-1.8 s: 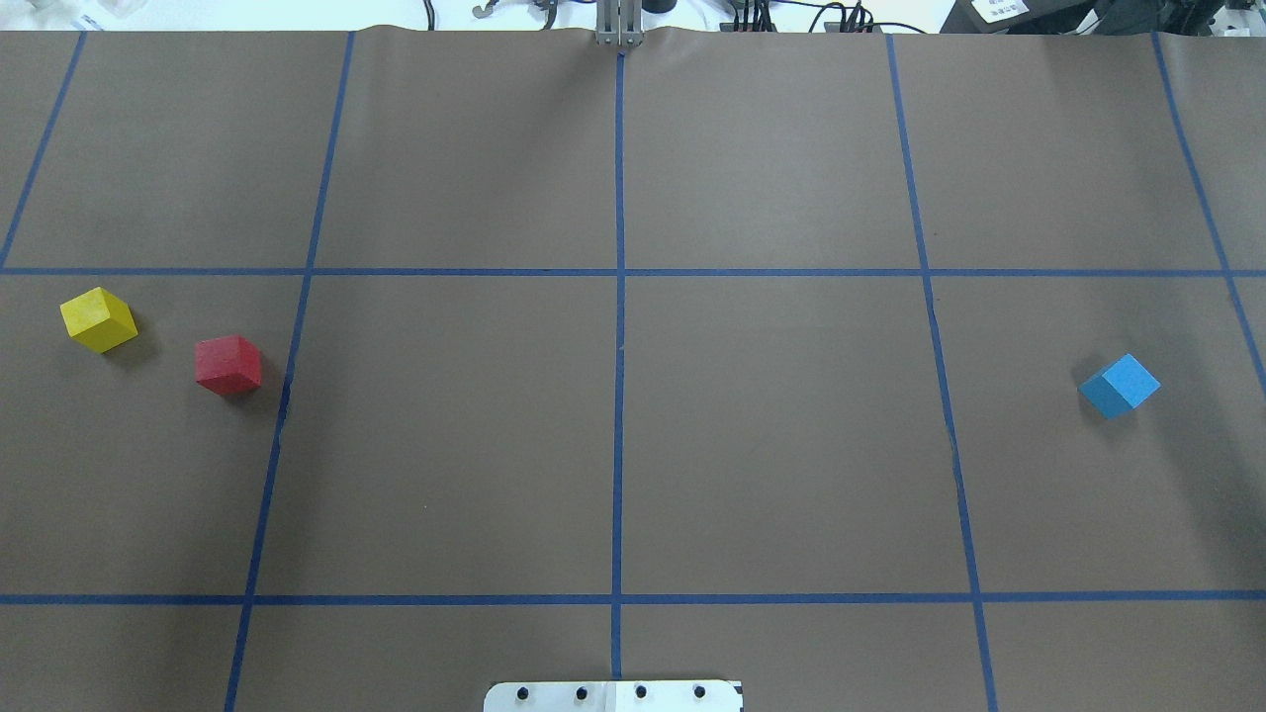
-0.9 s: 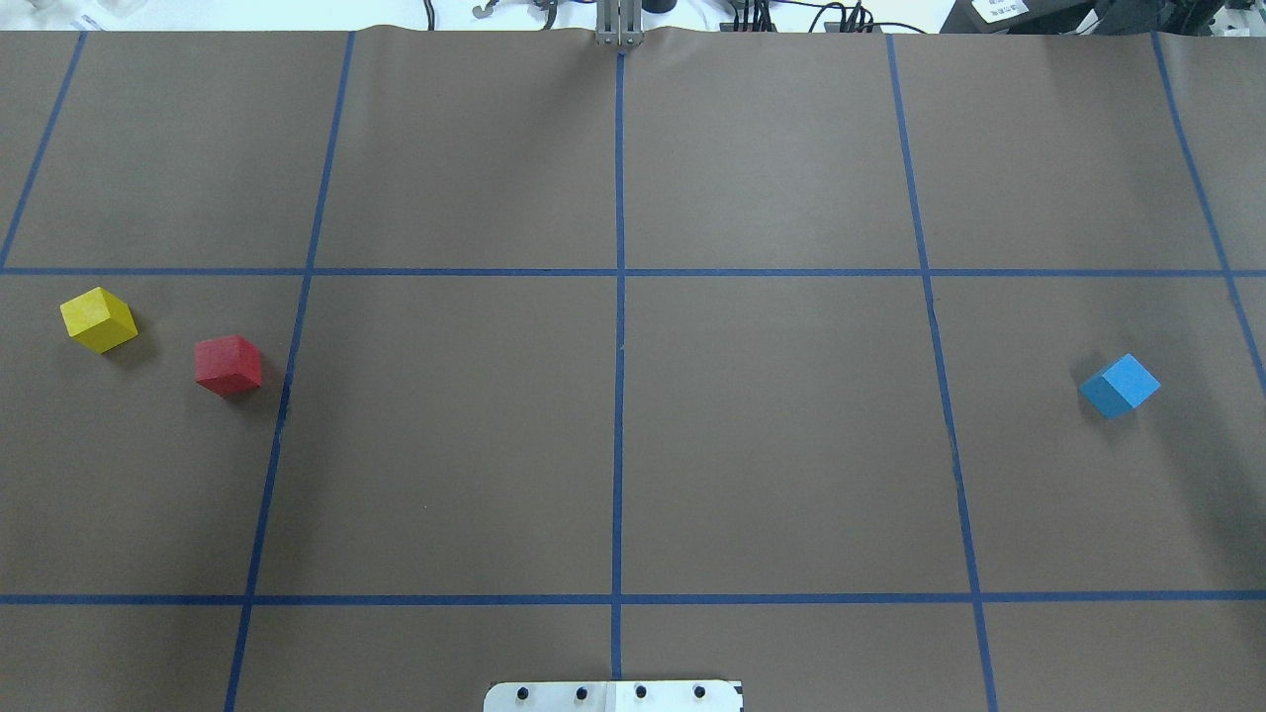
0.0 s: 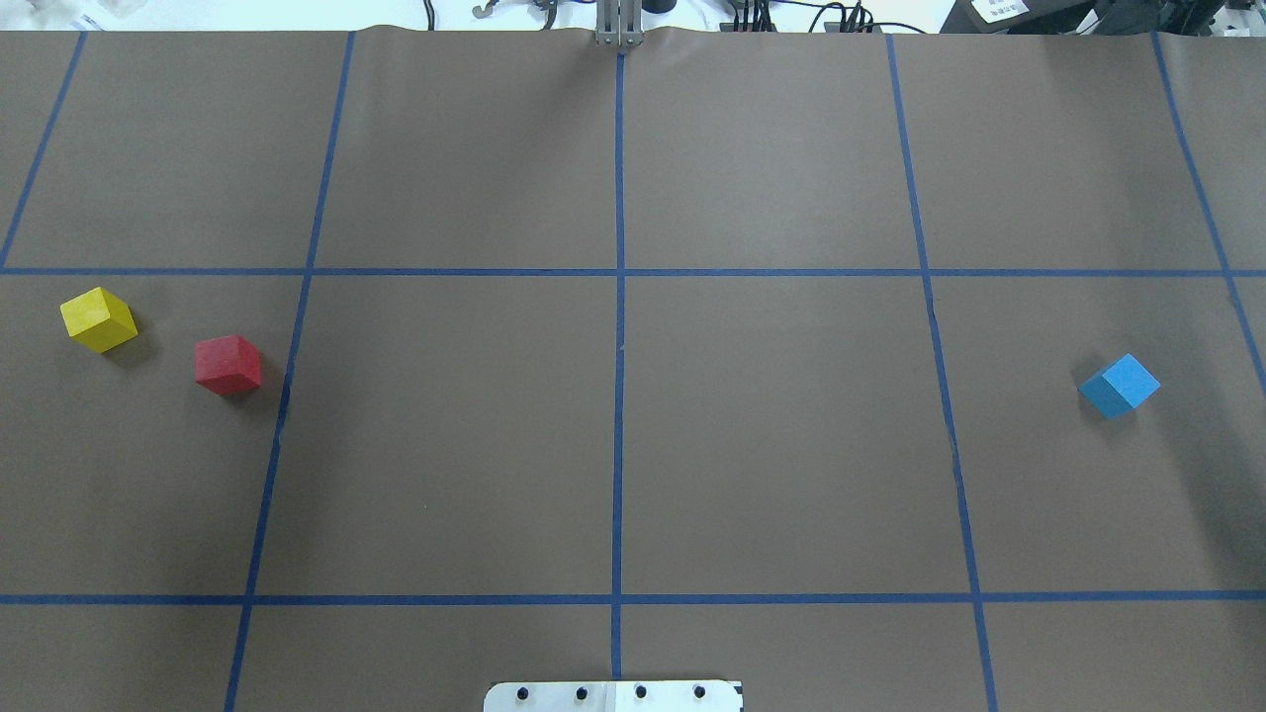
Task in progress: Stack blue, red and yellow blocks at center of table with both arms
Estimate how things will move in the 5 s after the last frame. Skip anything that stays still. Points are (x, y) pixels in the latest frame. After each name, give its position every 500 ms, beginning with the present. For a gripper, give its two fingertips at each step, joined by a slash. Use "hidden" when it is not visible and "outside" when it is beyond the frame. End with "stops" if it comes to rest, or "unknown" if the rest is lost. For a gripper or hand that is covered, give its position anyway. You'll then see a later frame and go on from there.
blue block: (1120, 386) (1120, 386) (1120, 386) (1120, 386) (1119, 386) (1108, 380) (1045, 340) (871, 300) (700, 309) (628, 339) (614, 352)
robot's right gripper: outside (1228, 310)/outside (1159, 372)/(1202, 342) (1133, 389)/(1180, 359) (1111, 403)/(1162, 373) (1100, 407)/(1138, 383) (1031, 351)/(1061, 334) (844, 299)/(881, 292) (669, 304)/(710, 304) (599, 347)/(640, 348) (594, 358)/(636, 357)

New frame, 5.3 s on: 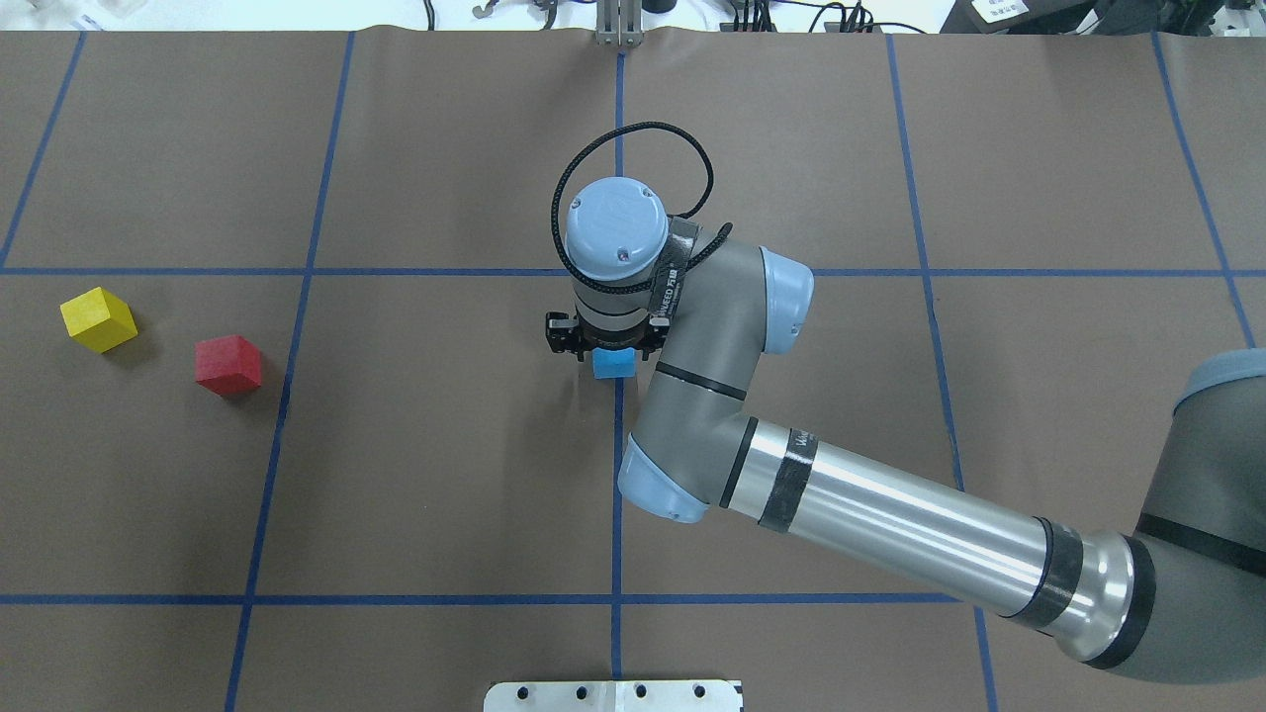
red block: (229, 366) (229, 366) (229, 366) (229, 366) (229, 366) (229, 366) (229, 366) (229, 366) (229, 366) (284, 343) (452, 322)
robot's left gripper: outside outside outside outside (47, 258)/(117, 273) (143, 328)/(217, 327) (176, 362)/(250, 358) (195, 360)/(266, 357) (215, 366)/(261, 368) (256, 345)/(301, 348) (429, 316)/(478, 319)
robot's right gripper: (587, 352)/(641, 351) (615, 249)/(690, 253) (826, 127)/(898, 120) (1106, 102)/(1167, 78) outside outside outside outside outside outside outside

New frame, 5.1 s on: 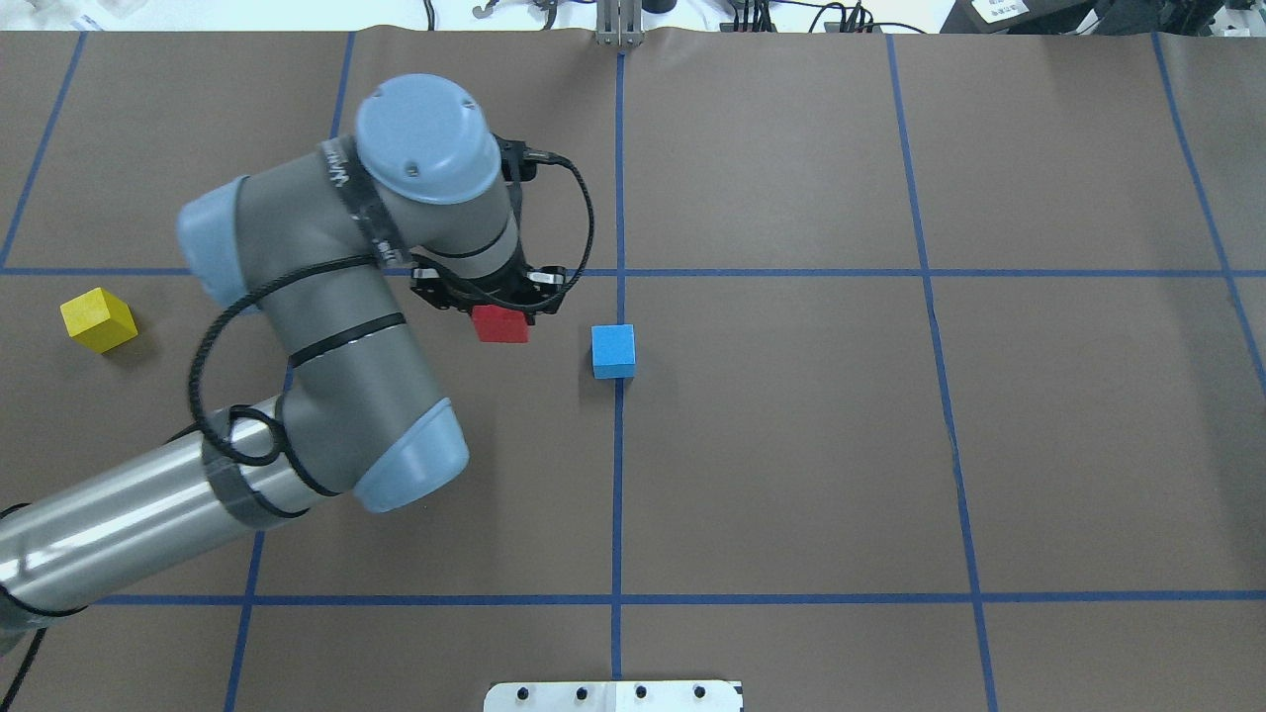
red block: (502, 316) (587, 313) (610, 327) (612, 335) stops
robot's left gripper: (475, 314)/(523, 317) (568, 311)/(614, 313) (589, 327)/(633, 330) (591, 338)/(635, 341) (593, 339)/(636, 342) (591, 338)/(634, 341) (590, 337)/(634, 341) (583, 336)/(639, 340) (570, 314)/(646, 319) (407, 263)/(484, 284) (130, 220)/(190, 270)

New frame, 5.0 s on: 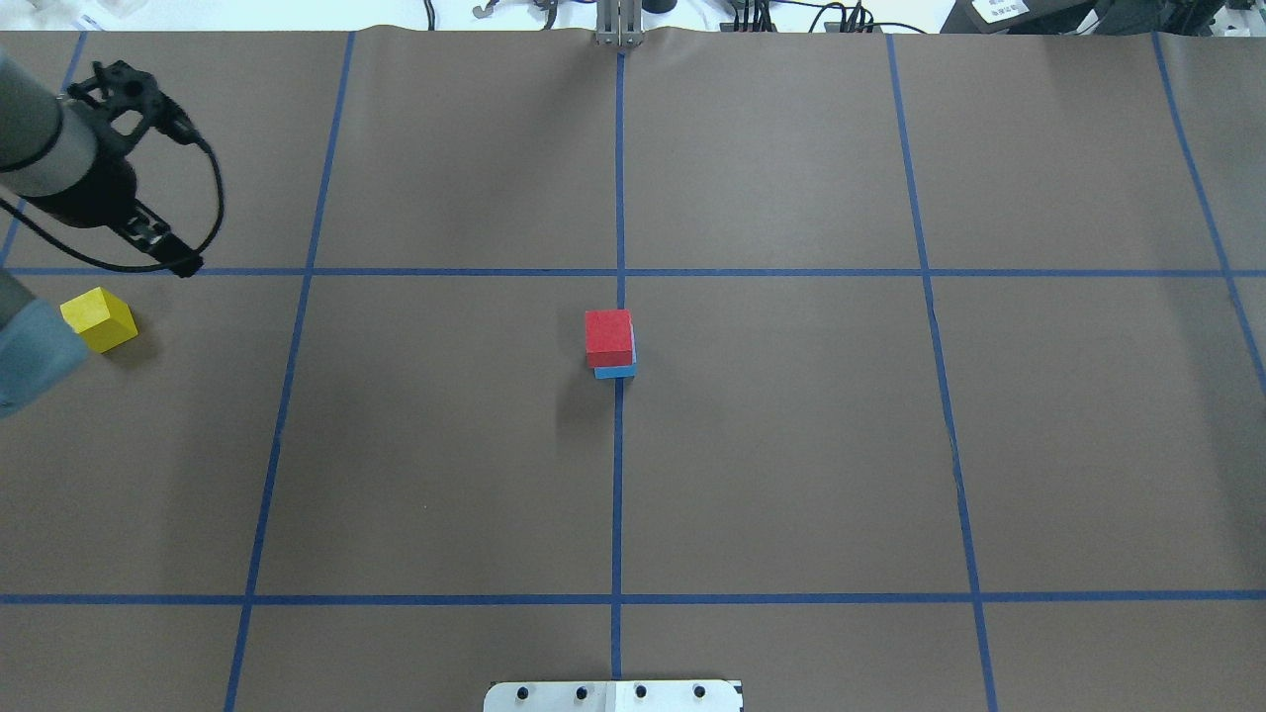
yellow block: (99, 320) (99, 320) (99, 320) (99, 320) (100, 320) (110, 320) (182, 300) (324, 270) (503, 303) (565, 319) (608, 329)
robot's left gripper: (132, 220)/(193, 270) (26, 255)/(64, 314) (30, 268)/(67, 324) (52, 281)/(90, 335) (74, 303)/(108, 355) (95, 316)/(114, 346) (159, 299)/(183, 323) (305, 275)/(342, 284) (498, 318)/(544, 320) (586, 342)/(634, 343) (586, 343)/(633, 344)

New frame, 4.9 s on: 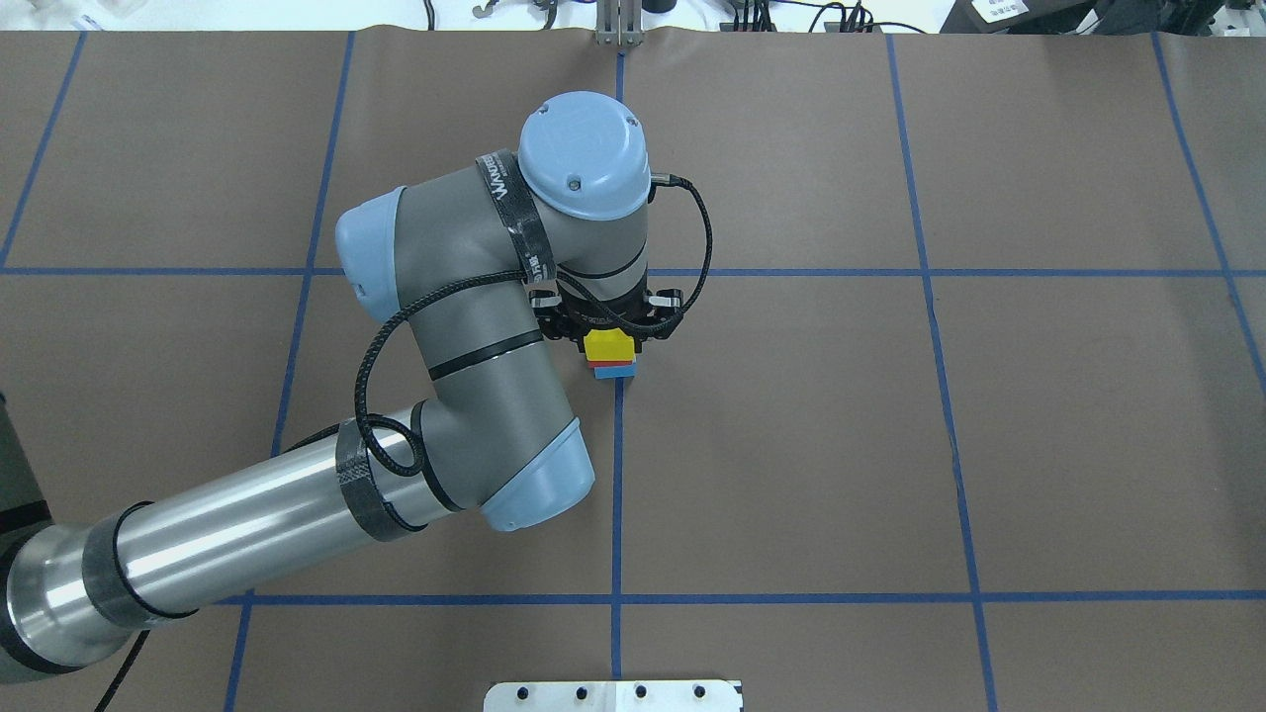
robot's left gripper: (587, 344)/(635, 345) (582, 341)/(629, 341) (589, 337)/(636, 337) (592, 334)/(645, 333) (588, 332)/(645, 331) (574, 303)/(658, 304) (420, 251)/(509, 266) (63, 183)/(143, 223) outside outside outside

